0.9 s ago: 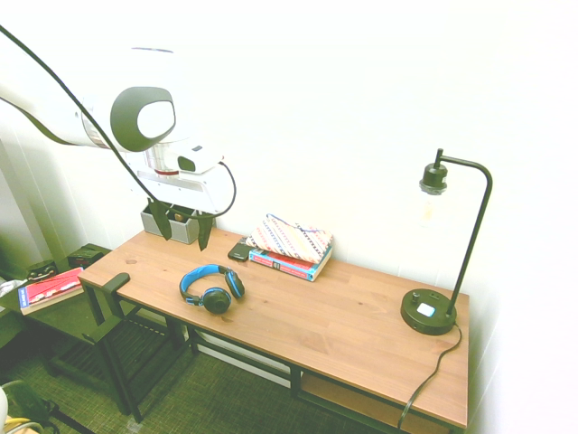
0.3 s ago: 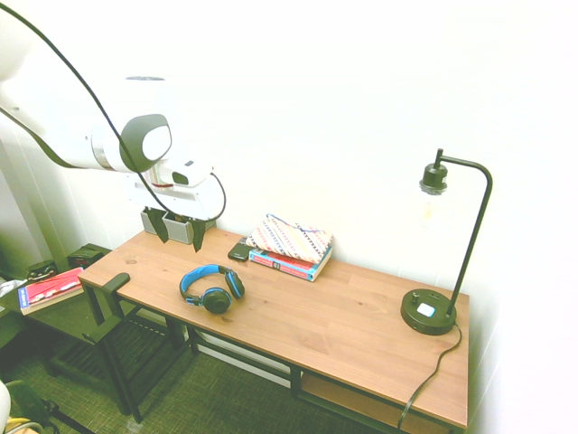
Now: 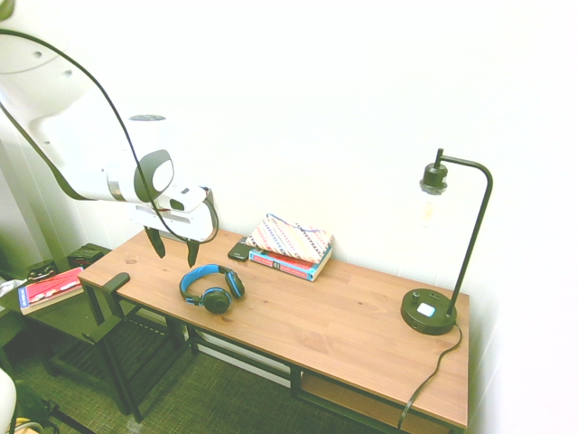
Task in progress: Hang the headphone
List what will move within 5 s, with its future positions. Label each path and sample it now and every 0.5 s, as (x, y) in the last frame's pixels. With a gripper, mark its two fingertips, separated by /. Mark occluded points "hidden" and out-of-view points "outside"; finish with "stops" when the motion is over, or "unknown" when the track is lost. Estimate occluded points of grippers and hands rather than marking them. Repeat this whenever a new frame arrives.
blue and black headphones: (212, 288) (212, 288) (212, 288) (212, 282) (213, 272) (213, 263) (135, 262) (74, 310) (81, 323) (98, 340) (98, 346)
gripper: (194, 263)/(166, 255) (200, 276)/(175, 267) (204, 280)/(182, 271) (199, 284)/(187, 279) (195, 281)/(195, 280) (190, 255)/(190, 255) (93, 256)/(92, 255) (34, 299)/(34, 299) (50, 315)/(49, 315) (70, 335)/(69, 334) (70, 337)/(70, 337)

